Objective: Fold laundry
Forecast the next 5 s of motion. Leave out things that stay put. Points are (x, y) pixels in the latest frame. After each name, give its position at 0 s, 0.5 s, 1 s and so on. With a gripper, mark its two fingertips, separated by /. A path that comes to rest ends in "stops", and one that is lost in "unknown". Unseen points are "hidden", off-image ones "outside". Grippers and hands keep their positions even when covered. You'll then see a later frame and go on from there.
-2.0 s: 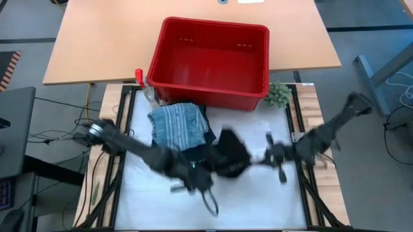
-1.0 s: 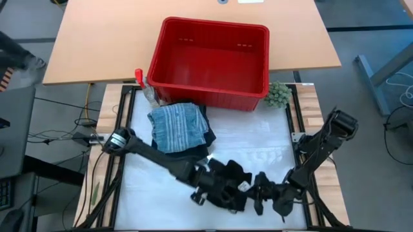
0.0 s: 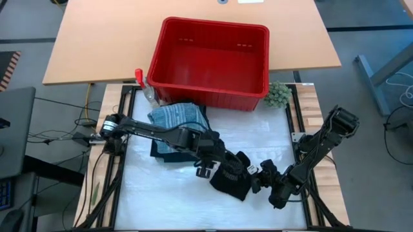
black printed shirt: (232, 177) (233, 176) (233, 175) (234, 175) (234, 174) (235, 174) (234, 172) (234, 172) (220, 160) (197, 138) (175, 117)
robot's left gripper: (218, 155)/(216, 162) (221, 183)/(219, 188) (226, 173)/(225, 179) (226, 160)/(226, 165) (227, 158)/(227, 162) (228, 154)/(229, 158) (228, 150)/(229, 155) (215, 126)/(217, 131) (174, 110)/(177, 114) (164, 120)/(167, 125) (150, 114)/(153, 118)
robot's right gripper: (248, 175)/(248, 175) (249, 173)/(251, 171) (254, 169)/(256, 165) (241, 171)/(243, 165) (236, 165)/(240, 157) (236, 165)/(239, 157) (239, 165)/(243, 157) (240, 167)/(241, 165) (238, 164)/(239, 164) (227, 144)/(227, 144) (180, 102)/(180, 101)

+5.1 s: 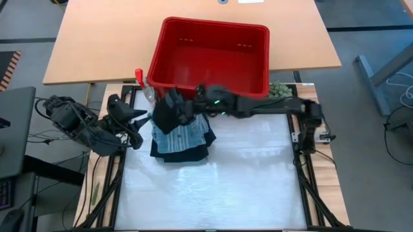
black printed shirt: (170, 113) (174, 119) stops
robot's left gripper: (149, 113)/(152, 118) (149, 118)/(153, 122) (159, 124)/(162, 128) (167, 116)/(170, 120) (150, 116)/(154, 117) (151, 136)/(155, 136) (149, 138)/(152, 137) (152, 142)/(156, 144) (155, 144)/(157, 147) (155, 142)/(157, 144) (155, 136)/(160, 137)
robot's right gripper: (175, 104)/(176, 104) (180, 116)/(180, 116) (181, 119)/(189, 118) (198, 110)/(208, 107) (214, 128)/(221, 123) (219, 127)/(224, 127) (215, 126)/(219, 127) (215, 126)/(220, 127) (213, 127)/(217, 128) (204, 132)/(209, 132) (193, 132)/(197, 133)

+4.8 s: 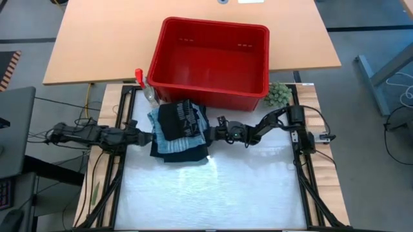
robot's left gripper: (155, 135)/(158, 137) (159, 139)/(164, 140) (164, 139)/(167, 140) (169, 137)/(170, 137) (175, 130)/(176, 130) (169, 134)/(173, 134) (160, 139)/(166, 140) (157, 137)/(159, 139) (155, 132)/(158, 133) (160, 133)/(165, 134) (162, 134)/(168, 136)
robot's right gripper: (198, 131)/(202, 132) (189, 135)/(195, 135) (190, 136)/(192, 137) (189, 132)/(191, 132) (191, 127)/(193, 127) (191, 133)/(195, 133) (192, 133)/(199, 132) (193, 128)/(200, 127) (195, 130)/(202, 128) (195, 130)/(202, 128) (203, 126)/(211, 123)

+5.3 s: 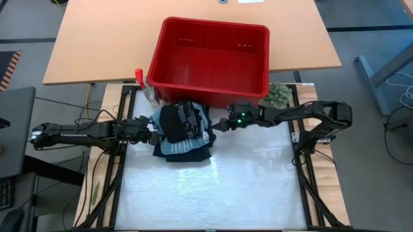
robot's left gripper: (162, 135)/(167, 137) (155, 144)/(159, 146) (160, 113)/(165, 121) (179, 109)/(184, 120) (186, 117)/(189, 129) (185, 121)/(188, 132) (184, 124)/(187, 135) (183, 124)/(187, 135) (182, 123)/(186, 134) (177, 117)/(182, 128) (150, 119)/(159, 122)
robot's right gripper: (211, 127)/(217, 125) (210, 143)/(216, 142) (209, 152)/(214, 152) (203, 153)/(207, 152) (202, 148)/(207, 147) (201, 141)/(204, 143) (201, 135)/(203, 138) (198, 129)/(201, 132) (192, 127)/(199, 130) (192, 138)/(199, 139) (191, 141)/(198, 141)

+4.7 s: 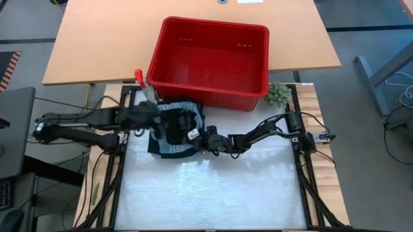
black printed shirt: (178, 126) (178, 126) (178, 126) (177, 126) (177, 126) (177, 125) (177, 126) (179, 139) (181, 140) (183, 142) (185, 144)
blue striped garment: (176, 128) (176, 128) (176, 128) (176, 126) (176, 126) (176, 126) (176, 127) (180, 138) (181, 139) (183, 140) (184, 141)
dark navy garment: (177, 129) (177, 129) (176, 129) (176, 128) (176, 128) (176, 128) (176, 129) (180, 139) (181, 140) stops
pale grey-blue garment: (178, 133) (178, 133) (178, 133) (177, 133) (177, 133) (177, 133) (177, 133) (180, 141) (181, 142) stops
robot's left gripper: (167, 114)/(174, 123) (145, 118)/(154, 119) (152, 118)/(160, 118) (154, 116)/(162, 116) (148, 117)/(157, 118) (151, 117)/(161, 118) (151, 119)/(161, 120) (158, 131)/(167, 132) (160, 136)/(169, 136) (167, 135)/(170, 135) (168, 135)/(171, 135)
robot's right gripper: (192, 140)/(199, 140) (191, 142)/(198, 143) (190, 146)/(196, 147) (189, 147)/(195, 149) (189, 148)/(195, 149) (188, 148)/(194, 149) (188, 149)/(194, 149) (190, 153)/(196, 152) (196, 154)/(203, 151) (196, 153)/(203, 149) (196, 155)/(198, 154)

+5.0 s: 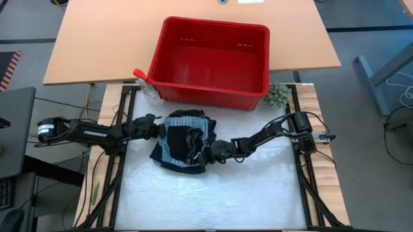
black printed shirt: (185, 144) (187, 142) (190, 141) (190, 141) (191, 141) (191, 140) (191, 140) (192, 141) (199, 145) stops
blue striped garment: (184, 141) (186, 138) (188, 136) (189, 137) (188, 137) (188, 137) (188, 137) (189, 137) (192, 138) (191, 136) (190, 135)
dark navy garment: (184, 142) (186, 139) (189, 137) (190, 138) (190, 138) (190, 139) (190, 139) (191, 139) (194, 139) (192, 137) (190, 137)
pale grey-blue garment: (183, 144) (186, 143) (188, 143) stops
robot's left gripper: (168, 135)/(171, 135) (172, 133)/(174, 133) (180, 130)/(181, 129) (176, 135)/(178, 135) (168, 134)/(172, 135) (160, 137)/(165, 137) (165, 138)/(169, 138) (167, 137)/(171, 138) (168, 136)/(171, 137) (170, 138)/(170, 138) (171, 139)/(171, 139)
robot's right gripper: (195, 155)/(198, 154) (195, 152)/(198, 151) (196, 144)/(198, 142) (202, 149)/(205, 148) (200, 152)/(209, 149) (201, 153)/(209, 150) (201, 153)/(209, 150) (201, 153)/(209, 151) (209, 162)/(219, 160) (202, 154)/(211, 151) (206, 151)/(208, 151)

